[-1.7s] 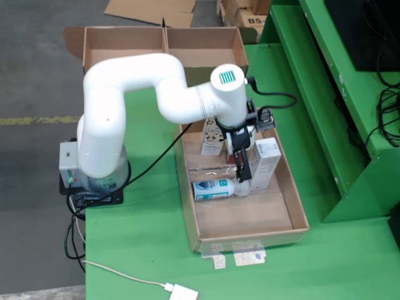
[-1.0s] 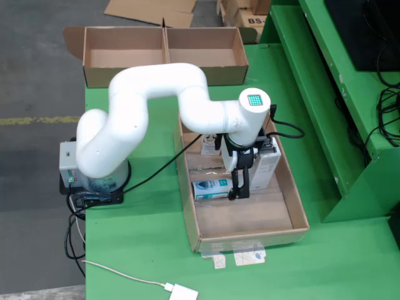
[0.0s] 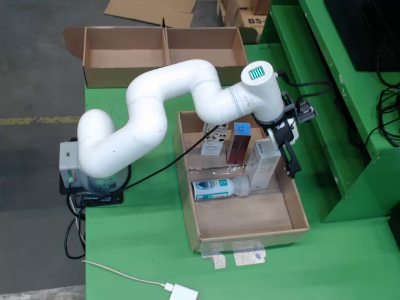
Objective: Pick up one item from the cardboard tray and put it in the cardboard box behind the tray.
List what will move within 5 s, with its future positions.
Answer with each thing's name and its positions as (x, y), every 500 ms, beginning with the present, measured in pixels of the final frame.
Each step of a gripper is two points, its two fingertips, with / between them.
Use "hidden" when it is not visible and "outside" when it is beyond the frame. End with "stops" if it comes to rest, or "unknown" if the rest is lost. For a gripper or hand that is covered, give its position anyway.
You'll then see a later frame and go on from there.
black robot gripper: (291, 175)/(274, 137) (300, 157)/(283, 122) (306, 146)/(288, 113) (306, 144)/(287, 111) (304, 145)/(284, 112) (294, 151)/(276, 117) (284, 157)/(267, 123) (281, 161)/(264, 126) (280, 164)/(263, 128) (279, 167)/(263, 130) (280, 169)/(264, 133)

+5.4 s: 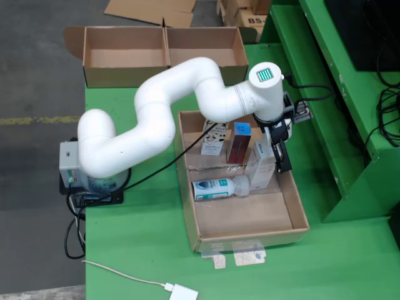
white carton: (263, 164) (263, 164) (263, 164) (263, 164) (263, 164) (262, 164) (262, 164) (262, 164) (266, 160) (273, 154) (286, 137)
black robot gripper: (281, 172)/(266, 136) (283, 173)/(268, 136) (285, 174)/(269, 137) (287, 174)/(271, 138) (286, 173)/(272, 139) (284, 167)/(274, 145) (283, 165)/(275, 148) (283, 165)/(275, 148) (286, 161)/(278, 144) (291, 153)/(283, 137) (302, 135)/(292, 121)

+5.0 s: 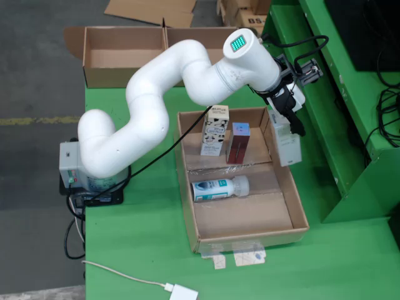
white carton: (286, 137) (309, 124) (294, 116) (272, 102) (247, 82) (224, 77) (208, 72) (212, 45) (210, 27) (198, 33) (186, 39)
black robot gripper: (302, 135)/(292, 121) (323, 118)/(313, 104) (309, 109)/(299, 96) (288, 92)/(276, 81) (264, 67)/(250, 59) (242, 62)/(227, 55) (225, 56)/(208, 50) (222, 26)/(205, 23) (216, 6)/(199, 4) (206, 13)/(189, 11) (197, 20)/(179, 18)

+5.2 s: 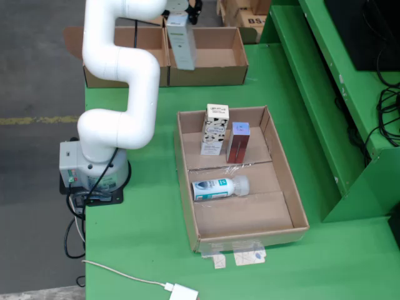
white carton: (181, 42) (182, 41) (186, 29) (184, 18) (180, 7) (181, 17) (181, 21) (181, 21) (190, 32) (205, 50) (211, 57)
black robot gripper: (193, 22)/(176, 21) (194, 21)/(177, 20) (193, 8)/(176, 7) outside outside outside outside outside outside outside outside

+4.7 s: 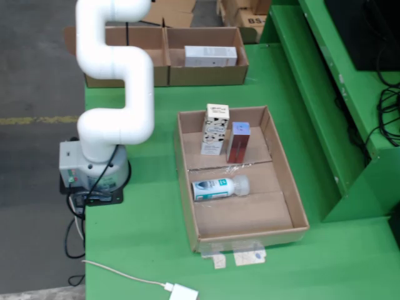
black robot gripper: outside outside outside outside outside outside (237, 29)/(189, 20) (237, 60)/(191, 49) (239, 84)/(193, 72) (245, 105)/(196, 90) (239, 135)/(201, 109)

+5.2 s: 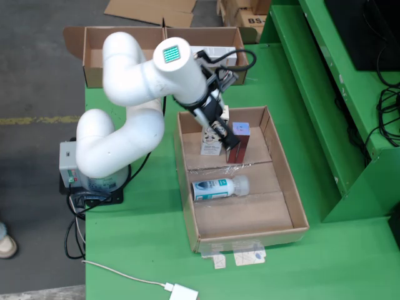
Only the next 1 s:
black robot gripper: (233, 148)/(203, 117) (198, 175)/(184, 136) (166, 196)/(164, 152)

